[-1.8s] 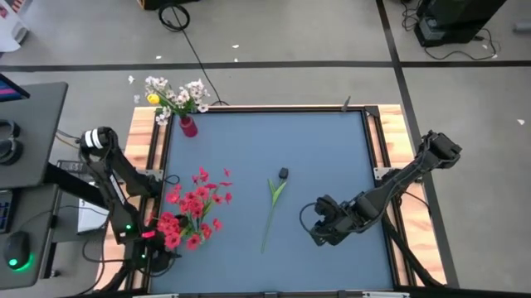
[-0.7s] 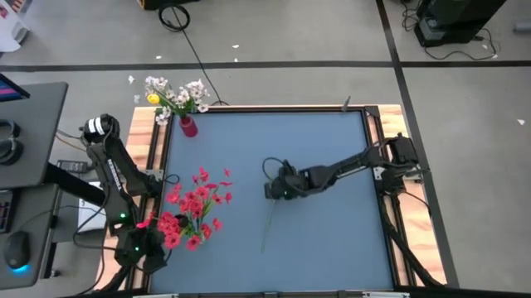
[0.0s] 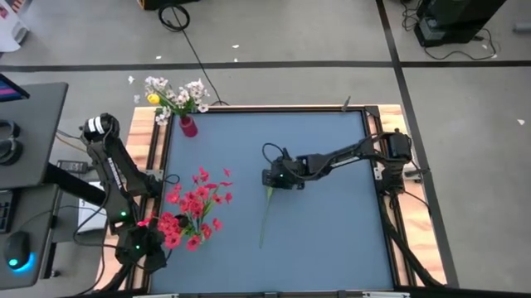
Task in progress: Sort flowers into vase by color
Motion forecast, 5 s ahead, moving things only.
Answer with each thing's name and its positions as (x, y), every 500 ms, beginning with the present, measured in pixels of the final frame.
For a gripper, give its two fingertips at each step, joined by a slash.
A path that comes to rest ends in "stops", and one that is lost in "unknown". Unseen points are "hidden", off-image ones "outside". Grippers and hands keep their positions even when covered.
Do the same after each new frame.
black tulip with green stem: (269, 197) (265, 198) (257, 197) (249, 209) (250, 216) (250, 218) (247, 221) (244, 224) (231, 212) (226, 200) (227, 200)
robot's left gripper: (159, 259)/(161, 269) (157, 261)/(159, 271) (152, 270)/(151, 279) (149, 274)/(148, 279) (150, 280)/(149, 282) (126, 284)/(125, 285) (121, 275)/(120, 276) (180, 219)/(174, 230) (207, 213)/(201, 230) (231, 208)/(229, 226) (234, 204)/(233, 214)
robot's right gripper: (269, 185)/(275, 186) (265, 189)/(266, 189) (253, 185)/(253, 185) (245, 202)/(245, 202) (247, 208)/(247, 208) (246, 210)/(246, 209) (248, 222)/(248, 222) (249, 224)/(248, 224) (228, 216)/(228, 215) (225, 200)/(225, 199) (226, 202)/(226, 201)

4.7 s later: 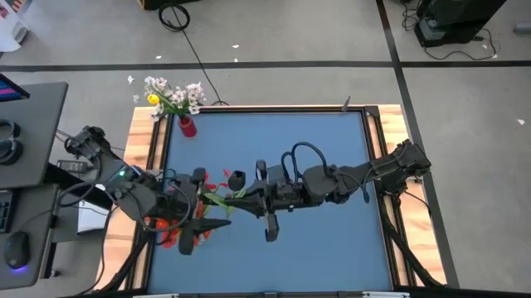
black tulip with green stem: (227, 199) (227, 200) (184, 214) (154, 192) (139, 185) (145, 186) (150, 167) (153, 144) (170, 131) (185, 123) (175, 124)
robot's left gripper: (233, 203)/(231, 221) (232, 210)/(232, 212) (196, 220)/(196, 221) (166, 195)/(166, 196) (154, 190)/(154, 191) (156, 189)/(156, 190) (161, 186)/(161, 187) (163, 154)/(163, 155) (168, 137)/(168, 137) (207, 141)/(207, 141) (182, 140)/(182, 141)
robot's right gripper: (226, 201)/(226, 200) (226, 202)/(226, 202) (241, 183)/(244, 174) (260, 179)/(264, 170) (261, 179)/(266, 170) (261, 180)/(266, 172) (263, 182)/(267, 174) (261, 175)/(266, 168) (258, 169)/(263, 161) (256, 166)/(261, 160) (263, 177)/(268, 171)

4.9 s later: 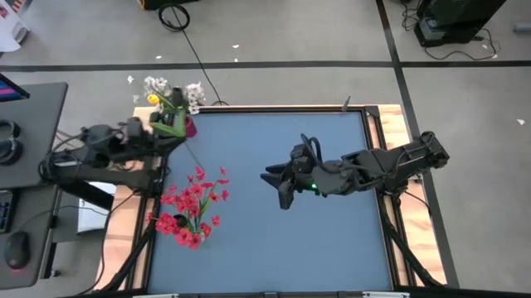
black tulip with green stem: (177, 123) (176, 143) (181, 172) (167, 183) (159, 184) (157, 185) (159, 186) (165, 191) (169, 198) (174, 205) (176, 209)
robot's left gripper: (189, 138)/(189, 139) (186, 152)/(186, 153) (184, 186)/(184, 187) (173, 198)/(172, 199) (163, 200)/(162, 201) (161, 199)/(160, 200) (164, 198)/(163, 199) (169, 207)/(168, 207) (174, 214)/(173, 215) (178, 221)/(177, 221) (182, 225)/(180, 226)
robot's right gripper: (261, 176)/(266, 169) (264, 183)/(269, 178) (266, 189)/(272, 184) (272, 196)/(278, 191) (273, 196)/(279, 191) (272, 192)/(278, 188) (261, 203)/(265, 197) (249, 217)/(253, 211) (247, 220)/(251, 213) stops

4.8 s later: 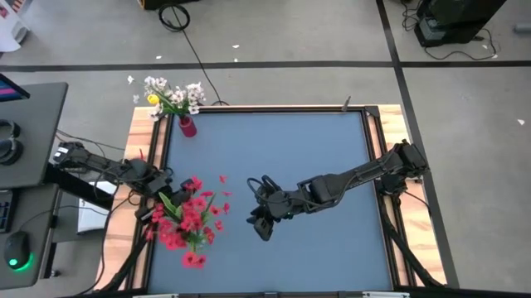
black tulip with green stem: (177, 209) (174, 209) (172, 208) (170, 207) (170, 205) (172, 203) (175, 203) (173, 202) (170, 200) stops
robot's left gripper: (182, 222)/(180, 224) (183, 225)/(180, 227) (182, 226)/(178, 228) (185, 225)/(172, 231) (184, 223)/(171, 230) (186, 218)/(174, 226) (185, 218)/(174, 227) (181, 220)/(169, 228) (182, 213)/(171, 223) (180, 214)/(166, 226) (176, 211)/(161, 224)

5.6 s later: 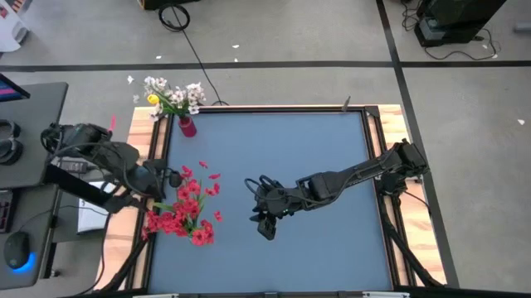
robot's left gripper: (166, 200)/(151, 214) (158, 160)/(151, 176) (164, 146)/(164, 146) (181, 149)/(181, 149) (178, 155)/(178, 155) (188, 162)/(188, 162) (193, 161)/(193, 161) (195, 153)/(195, 153) (200, 153)/(200, 153) (202, 153)/(202, 153) (206, 162)/(206, 162)
robot's right gripper: (251, 220)/(254, 211) (243, 188)/(246, 180) (285, 142)/(285, 141) (308, 131)/(308, 130) (308, 128)/(308, 127) (314, 144)/(314, 144) (322, 145)/(322, 144) (319, 154)/(319, 154) (318, 163)/(318, 163) (317, 173)/(317, 173) (309, 175)/(309, 175)

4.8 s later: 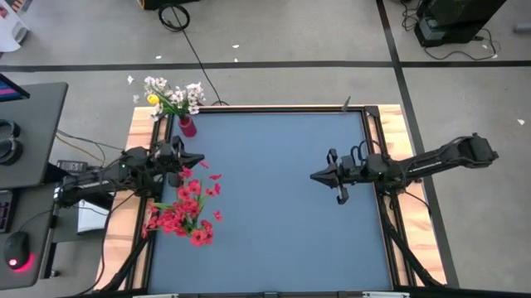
robot's left gripper: (204, 158)/(204, 158) (208, 166)/(208, 166) (207, 164)/(207, 164) (207, 164)/(207, 164) (208, 165)/(208, 165) (208, 164)/(208, 164) (208, 164)/(208, 164) (208, 165)/(208, 165) (208, 170)/(208, 170) stops
robot's right gripper: (311, 176)/(311, 176) (316, 174)/(316, 174) (320, 172)/(320, 172) (326, 171)/(326, 171) (327, 171)/(327, 171) (331, 165)/(331, 165) (335, 154)/(335, 154) (333, 160)/(333, 160) (330, 170)/(330, 170) (331, 167)/(331, 164) (331, 169)/(331, 165)

